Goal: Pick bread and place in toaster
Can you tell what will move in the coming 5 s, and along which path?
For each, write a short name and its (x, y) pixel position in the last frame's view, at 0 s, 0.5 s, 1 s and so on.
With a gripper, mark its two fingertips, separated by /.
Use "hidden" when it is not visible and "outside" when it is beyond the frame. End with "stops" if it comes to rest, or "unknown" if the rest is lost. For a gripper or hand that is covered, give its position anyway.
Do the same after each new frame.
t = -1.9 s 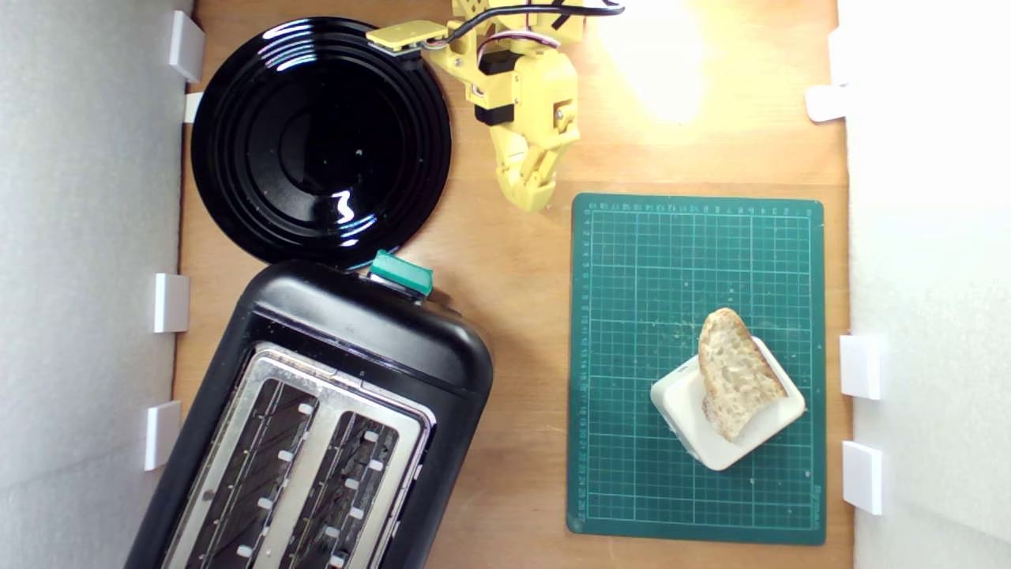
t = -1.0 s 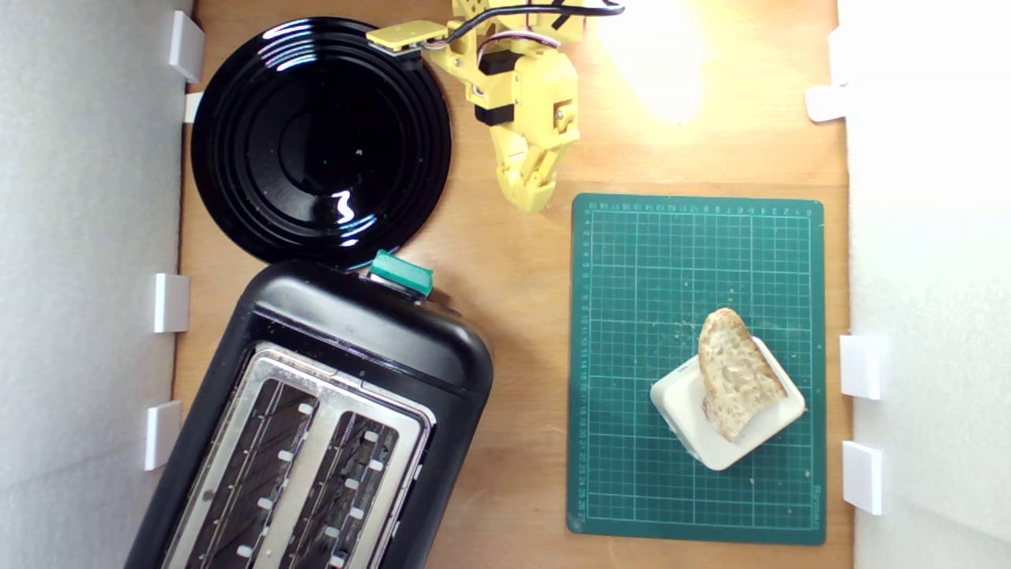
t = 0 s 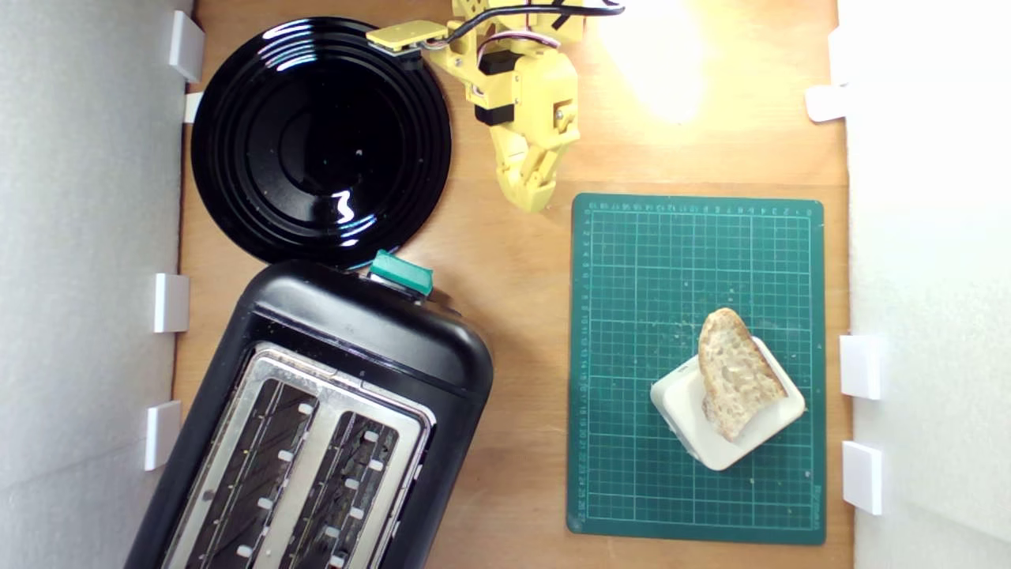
robot's right gripper: (523, 212)/(521, 210) (532, 212)/(529, 209) (539, 217)/(537, 215) (574, 252)/(572, 251) (616, 243)/(614, 242) (639, 225)/(637, 225) (644, 223)/(642, 223) (647, 222)/(645, 221) (651, 222)/(649, 221) (651, 249)/(645, 248) (673, 271)/(652, 268)

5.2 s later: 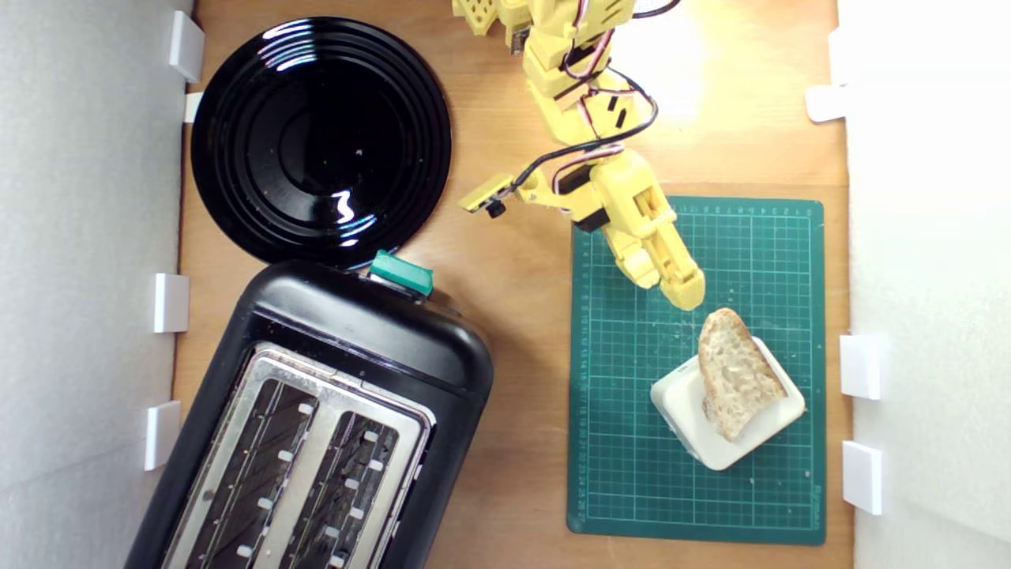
slice of bread: (738, 375) (738, 375) (738, 375) (738, 375) (738, 375) (738, 375) (738, 375) (738, 375) (740, 380) (765, 426) (734, 450)
robot's right gripper: (679, 282)/(652, 276) (689, 301)/(661, 296) (711, 307)/(681, 305) (716, 319)/(686, 316) (728, 329)/(698, 329) (738, 334)/(707, 335) (740, 338)/(709, 339) (731, 330)/(713, 331) (721, 322)/(711, 323) (735, 342)/(726, 347) (713, 345)/(705, 371)

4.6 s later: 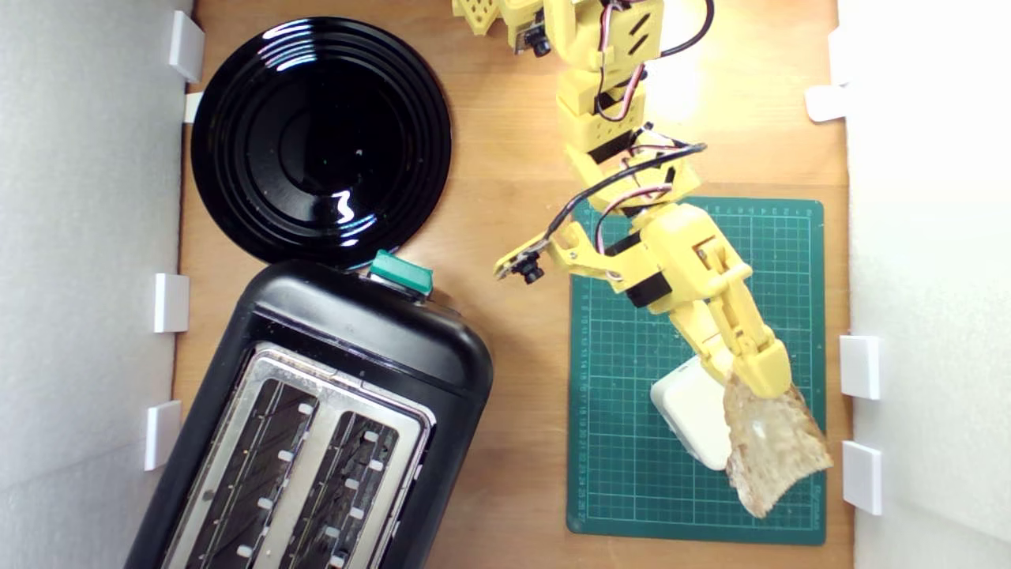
slice of bread: (771, 438) (725, 454) (610, 458) (523, 440) (439, 385) (366, 325) (313, 275) (284, 298) (255, 321) (239, 352) (231, 387)
robot's right gripper: (739, 351)/(729, 359) (692, 325)/(684, 358) (610, 365)/(592, 392) (555, 408)/(524, 412) (512, 347)/(464, 340) (405, 284)/(366, 264) (362, 220)/(326, 194) (332, 245)/(299, 219) (303, 289)/(270, 261) (278, 328)/(246, 300) (270, 364)/(242, 335)

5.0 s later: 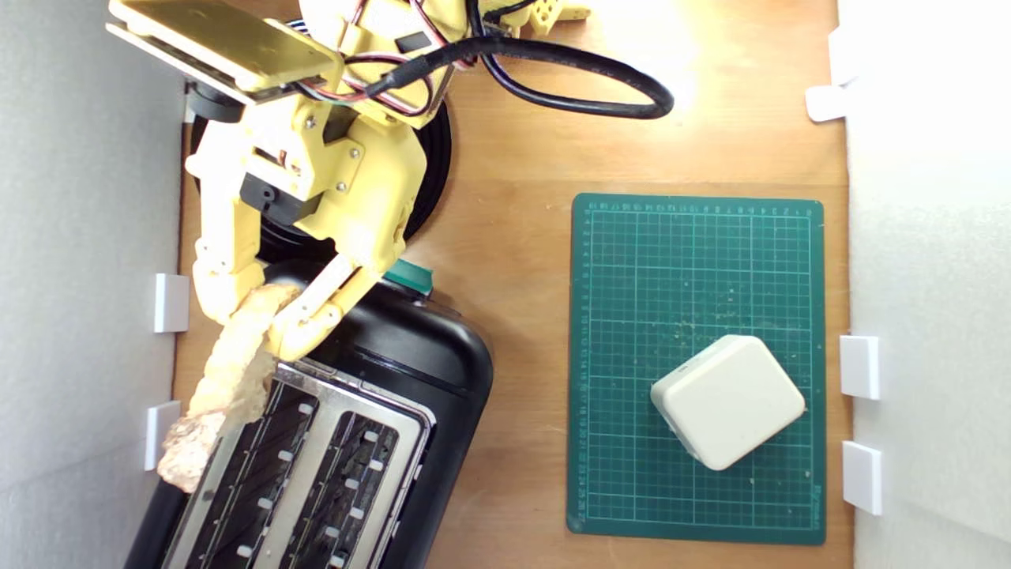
slice of bread: (231, 387) (241, 402) (251, 417) (260, 429) (255, 431) (252, 437) (244, 440) (257, 449) (270, 456) stops
robot's right gripper: (270, 364)/(242, 335) (274, 380)/(247, 352) (288, 407)/(261, 379) (287, 416)/(261, 390) (287, 421)/(262, 396) (287, 421)/(261, 396) (273, 431)/(248, 406) (273, 434)/(247, 406) (282, 452)/(238, 405) (278, 433)/(241, 379) (446, 352)/(410, 311)

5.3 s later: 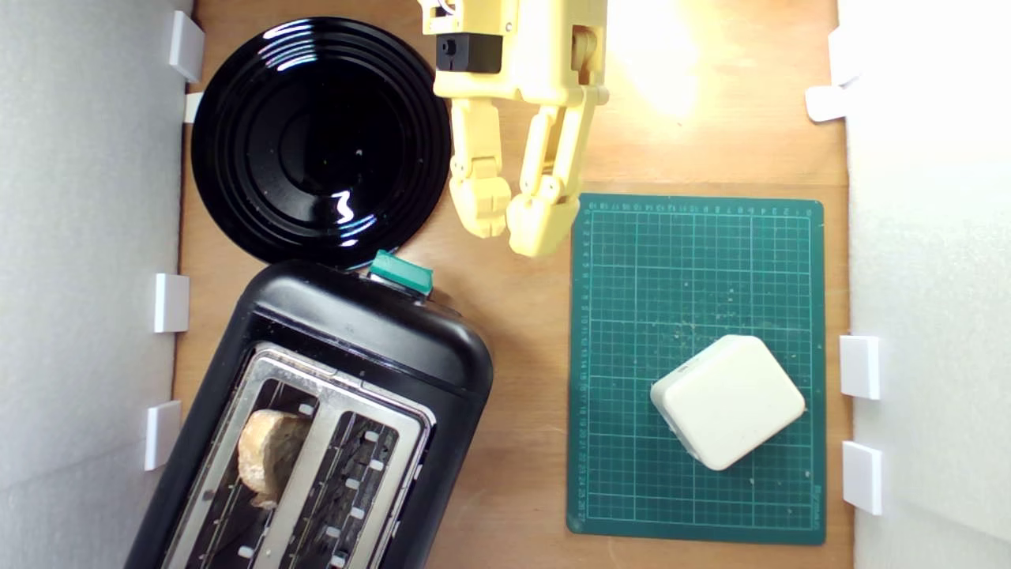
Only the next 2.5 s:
robot's right gripper: (518, 282)/(485, 255) (529, 209)/(519, 202) (507, 195)/(505, 194) (495, 196)/(494, 195) stops

